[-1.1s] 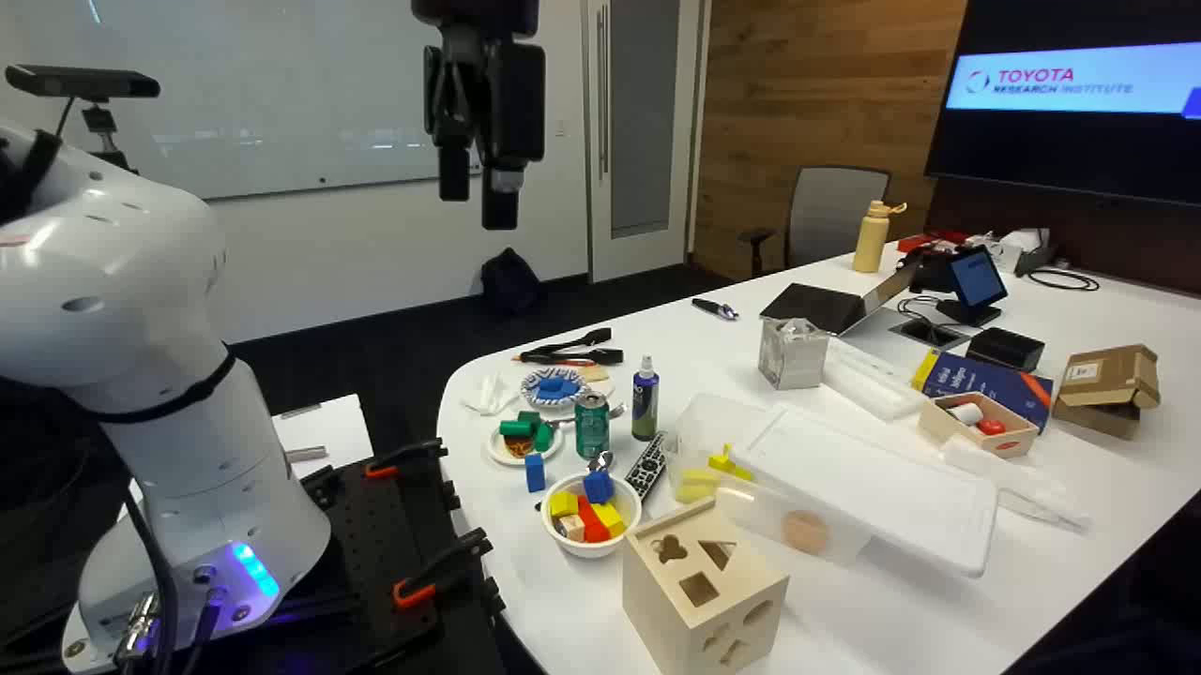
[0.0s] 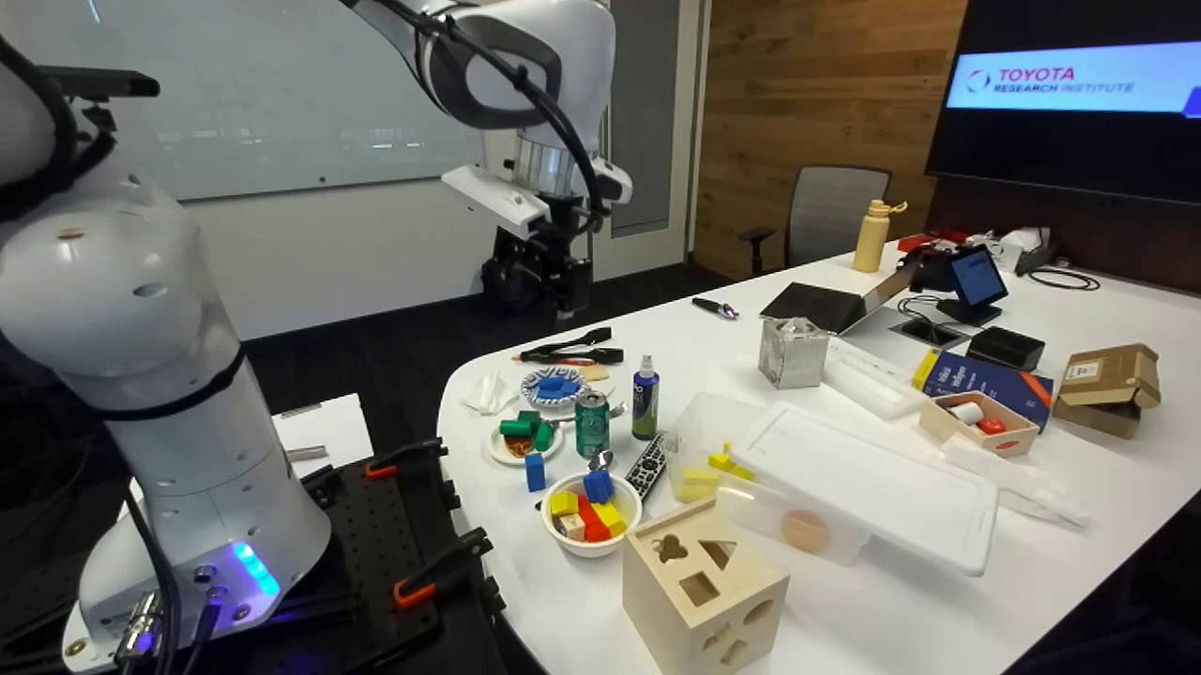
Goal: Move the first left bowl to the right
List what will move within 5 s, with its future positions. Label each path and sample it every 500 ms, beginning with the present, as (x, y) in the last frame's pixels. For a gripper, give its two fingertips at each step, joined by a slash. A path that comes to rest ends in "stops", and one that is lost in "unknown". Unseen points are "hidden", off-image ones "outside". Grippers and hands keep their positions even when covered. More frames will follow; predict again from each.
gripper: (556, 331)/(513, 302) (523, 362)/(491, 335) (520, 387)/(488, 365) (561, 388)/(531, 372) (588, 378)/(559, 367) (587, 364)/(557, 356) (587, 376)/(558, 365) (589, 378)/(560, 367) (591, 382)/(564, 369) (595, 389)/(570, 375) (586, 404)/(565, 388)

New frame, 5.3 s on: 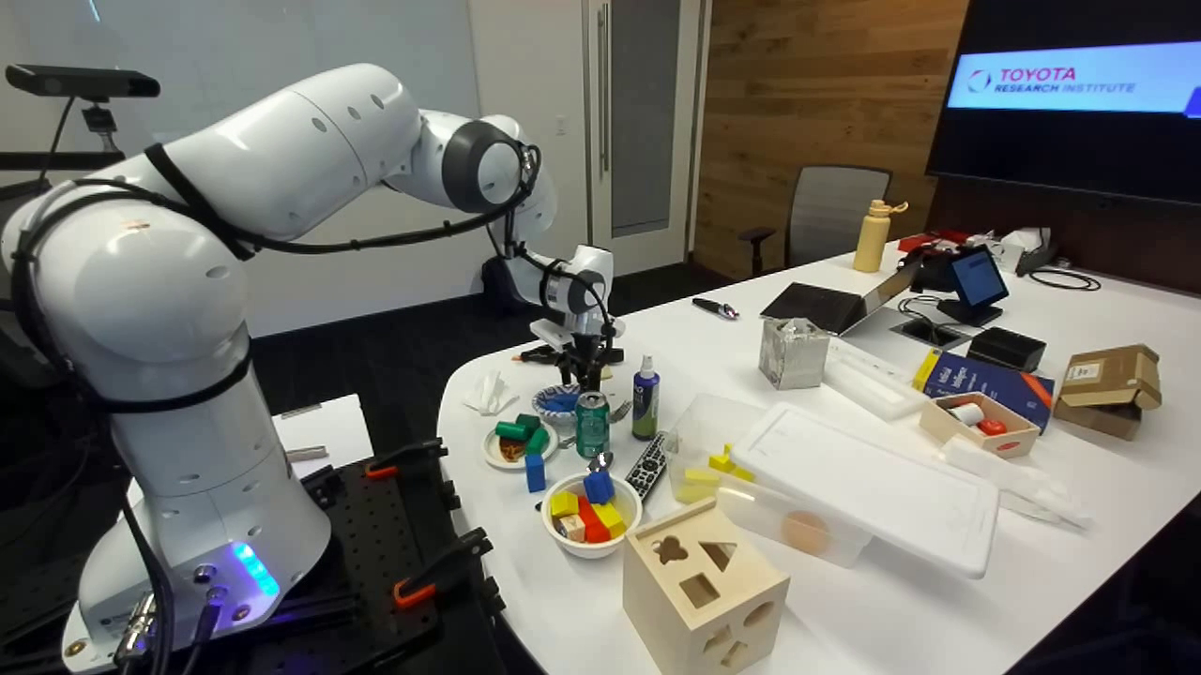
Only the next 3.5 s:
gripper: (584, 407)/(565, 392) (579, 416)/(563, 401) (581, 415)/(565, 399) (584, 412)/(567, 396) (594, 408)/(575, 391) (598, 406)/(577, 388) (594, 400)/(574, 380) (602, 372)/(582, 358)

